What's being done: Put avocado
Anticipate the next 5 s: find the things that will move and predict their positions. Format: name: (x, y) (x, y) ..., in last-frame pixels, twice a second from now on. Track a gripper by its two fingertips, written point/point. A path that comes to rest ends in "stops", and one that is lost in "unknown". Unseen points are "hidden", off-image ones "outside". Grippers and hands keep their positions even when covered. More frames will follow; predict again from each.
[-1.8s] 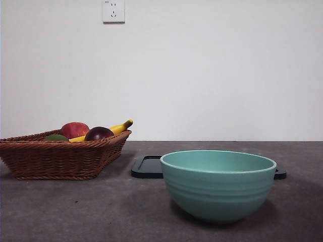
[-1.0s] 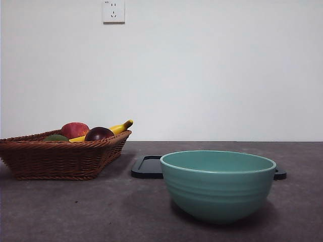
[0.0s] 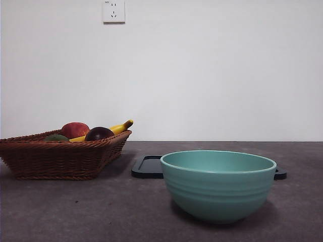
green avocado: (56, 147) (56, 147) (56, 147) (55, 147) (53, 147) (50, 144) (61, 77) (141, 89) (195, 120) (214, 165) (222, 182)
left gripper: outside outside (20, 81)/(72, 54) (28, 122)/(78, 106) (34, 154)/(78, 147) (37, 152)/(68, 149) (50, 84)/(87, 88) (128, 100)/(173, 103) (181, 132)/(230, 137) (187, 169)/(248, 171) (172, 109)/(244, 97)

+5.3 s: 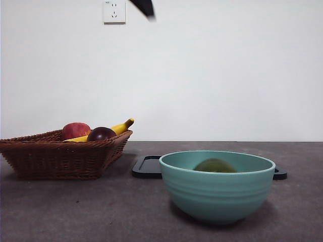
green avocado: (215, 184) (217, 184) (215, 184) (214, 184) (210, 183) (209, 175) (204, 130) (195, 148) stops
teal bowl: (217, 186) (217, 186) (217, 186) (217, 186) (217, 186) (214, 178) (205, 130) (198, 149) stops
right gripper: outside outside outside (241, 99)/(294, 120) (232, 180)/(278, 184) (242, 176)/(248, 173) (230, 129)/(233, 128) (219, 146)/(227, 149) (234, 69)/(269, 70) outside outside

